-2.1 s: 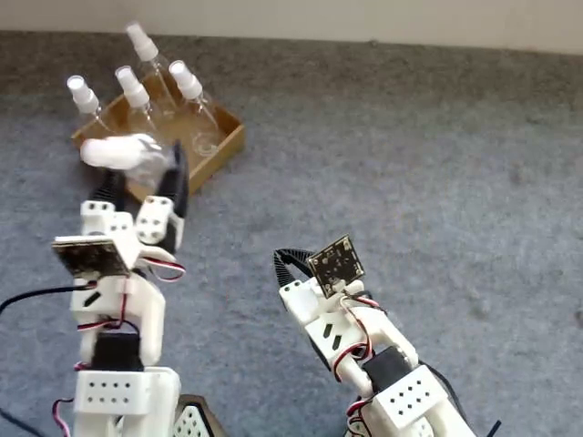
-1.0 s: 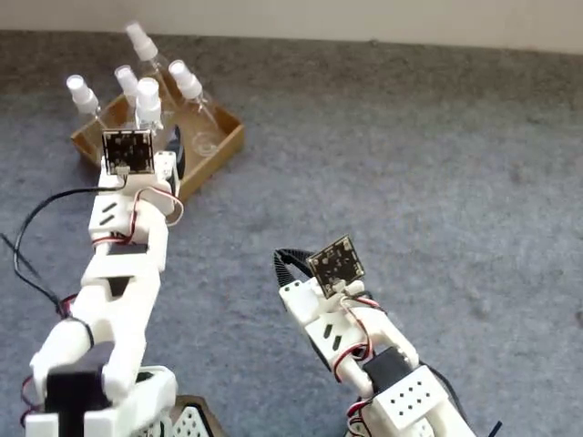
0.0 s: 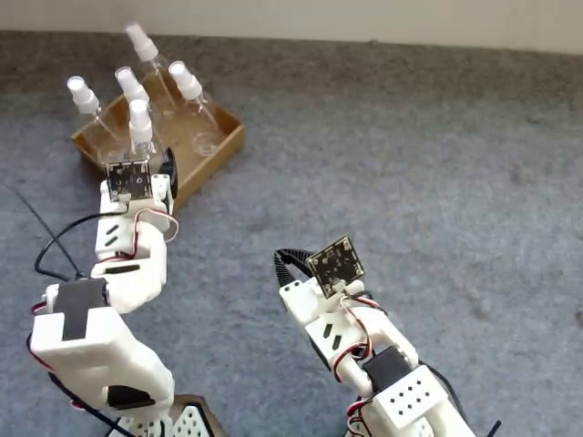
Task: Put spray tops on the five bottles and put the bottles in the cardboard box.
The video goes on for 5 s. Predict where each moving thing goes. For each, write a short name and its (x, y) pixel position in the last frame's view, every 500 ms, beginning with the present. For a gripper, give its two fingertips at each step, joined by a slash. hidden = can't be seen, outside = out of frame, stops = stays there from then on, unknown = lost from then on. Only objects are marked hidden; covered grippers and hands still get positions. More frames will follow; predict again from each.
clear spray bottle with white top: (146, 148) (143, 157) stops
left gripper: (133, 157)/(169, 148) (133, 166)/(171, 159) (134, 168)/(180, 163) (132, 169)/(190, 169) (126, 168)/(186, 171) (121, 173)/(173, 178) (117, 188)/(147, 191) (113, 203)/(121, 203) (152, 229)/(160, 229) (173, 247)/(180, 249) (184, 286)/(190, 288)
right gripper: (275, 253)/(280, 250) (275, 255)/(280, 252) (276, 257)/(281, 254) (276, 257)/(281, 254) (276, 257)/(281, 254) (276, 257)/(281, 254) (277, 258)/(281, 256) (277, 259)/(281, 257) (277, 259)/(281, 257) (289, 253)/(293, 250) (321, 216)/(325, 213)

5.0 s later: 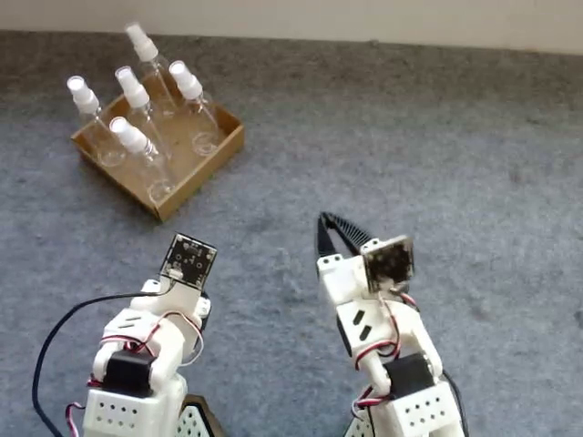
left gripper: (184, 286)/(190, 288) (182, 296)/(188, 298) (181, 302)/(188, 304) (181, 303)/(188, 305) (181, 303)/(188, 305) (181, 303)/(188, 305) (181, 303)/(188, 305) (181, 303)/(187, 305) (161, 301)/(168, 301) (156, 300)/(163, 300) (156, 300)/(162, 300)
right gripper: (321, 216)/(325, 213) (379, 197)/(386, 195) (433, 193)/(440, 193) (408, 222)/(414, 221) (384, 252)/(390, 250) (384, 285)/(391, 283) (396, 307)/(402, 307) stops

